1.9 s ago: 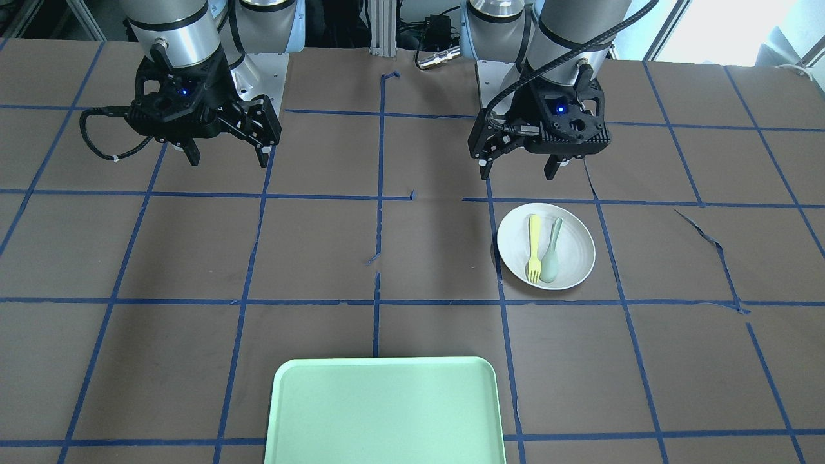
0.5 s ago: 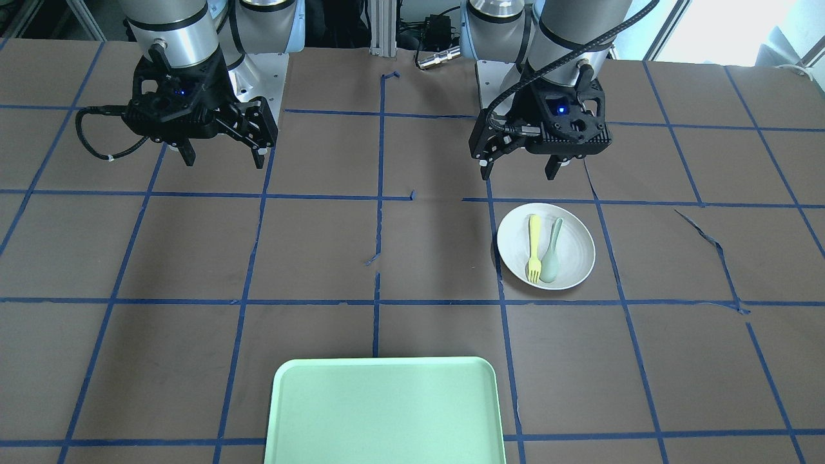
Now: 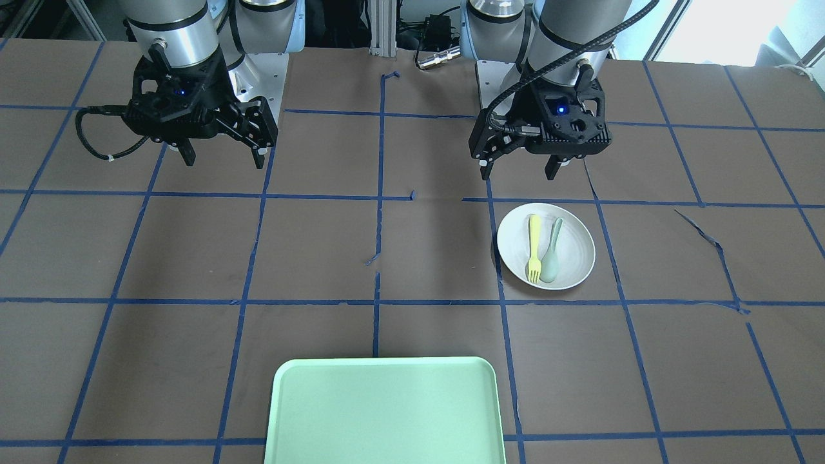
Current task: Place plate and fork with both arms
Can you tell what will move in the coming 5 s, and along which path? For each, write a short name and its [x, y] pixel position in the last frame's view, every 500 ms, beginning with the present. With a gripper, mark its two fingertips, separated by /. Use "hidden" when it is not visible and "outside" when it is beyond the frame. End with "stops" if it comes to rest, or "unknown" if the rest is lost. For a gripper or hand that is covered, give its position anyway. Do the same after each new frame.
white round plate: [547, 246] [547, 246] [547, 246] [547, 246] [547, 246] [546, 248] [544, 253] [542, 257] [522, 287] [483, 343] [436, 399]
yellow plastic fork: [534, 249] [534, 249] [534, 249] [534, 249] [534, 249] [533, 251] [532, 257] [530, 263] [511, 292] [469, 348] [422, 403]
pale green spoon: [552, 251] [552, 251] [552, 251] [552, 251] [552, 251] [551, 253] [550, 257] [549, 261] [530, 288] [492, 341] [444, 396]
robot's left gripper: [544, 176]/[485, 177] [544, 177]/[485, 178] [571, 192]/[515, 191] [604, 212]/[562, 212] [596, 237]/[562, 238] [595, 247]/[568, 248] [589, 252]/[582, 252] [587, 254]/[583, 254] [573, 272]/[571, 272] [538, 322]/[536, 323] [493, 403]/[491, 403]

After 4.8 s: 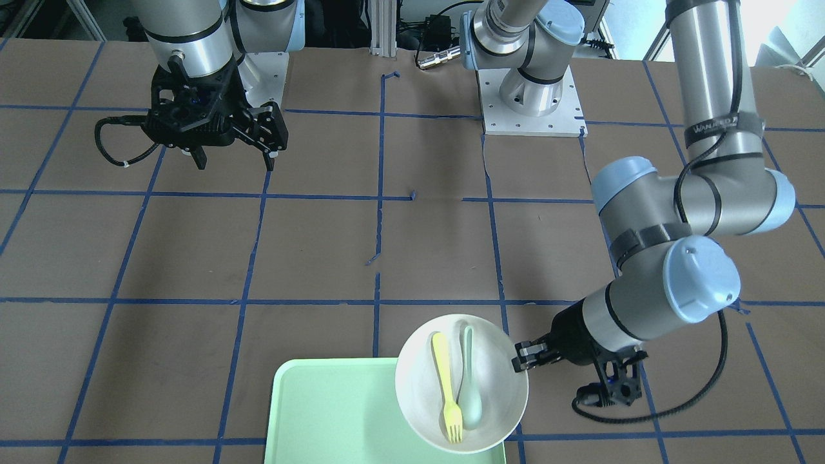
white round plate: [462, 383] [409, 418] [375, 440] stops
yellow plastic fork: [447, 387] [395, 420] [362, 442] [362, 444] [362, 445] [362, 445] [362, 445] [362, 445] [362, 445] hidden hidden
pale green spoon: [469, 379] [417, 414] [384, 438] stops
robot's left gripper: [517, 364]/[515, 365] [460, 426]/[458, 427] [432, 438]/[430, 438] [456, 419]/[425, 423] [491, 319]/[436, 324] [514, 202]/[456, 205] [529, 158]/[473, 162] stops
robot's right gripper: [270, 168]/[207, 167] [270, 168]/[208, 167] [270, 168]/[208, 167] [270, 169]/[208, 167] [270, 169]/[208, 167] [270, 169]/[208, 168] [270, 170]/[208, 169] [277, 222]/[211, 221] [320, 343]/[255, 343] [366, 415]/[309, 415] [369, 431]/[329, 431]

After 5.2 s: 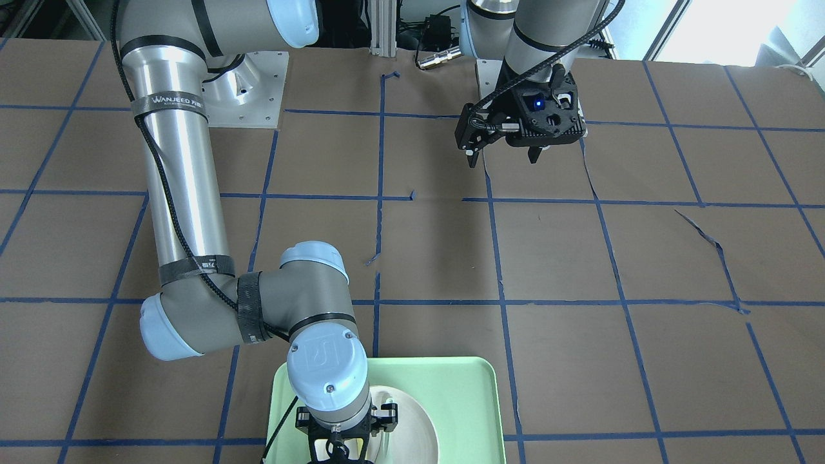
yellow plastic fork: hidden hidden [362, 445] [357, 445] [348, 446] [330, 444] [307, 441] [301, 440] stops
robot's right gripper: [373, 429]/[334, 430] [377, 427]/[343, 428] [374, 427]/[346, 428] [366, 427]/[353, 428] [362, 428]/[349, 428] [326, 426]/[311, 426] [314, 416]/[301, 416] [306, 416]/[293, 415] [313, 403]/[259, 403] [263, 307]/[196, 306] [259, 196]/[194, 194]

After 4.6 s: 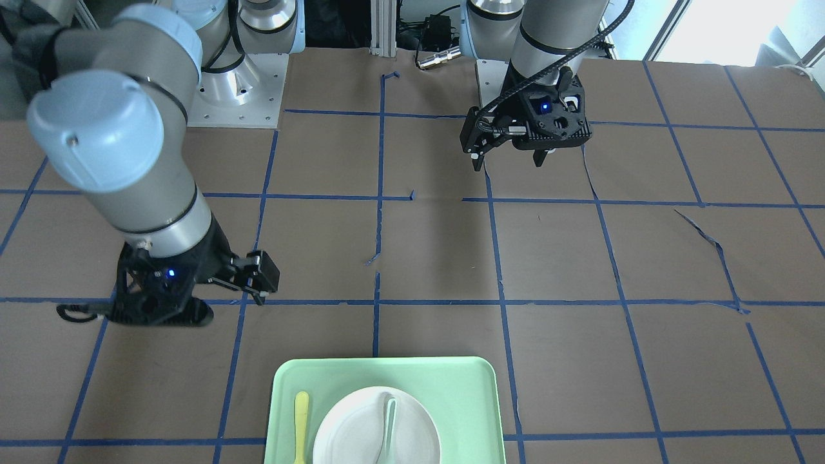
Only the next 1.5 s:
robot's right gripper: [257, 275]/[189, 274] [259, 184]/[195, 182] [259, 162]/[195, 161] [259, 167]/[194, 164]

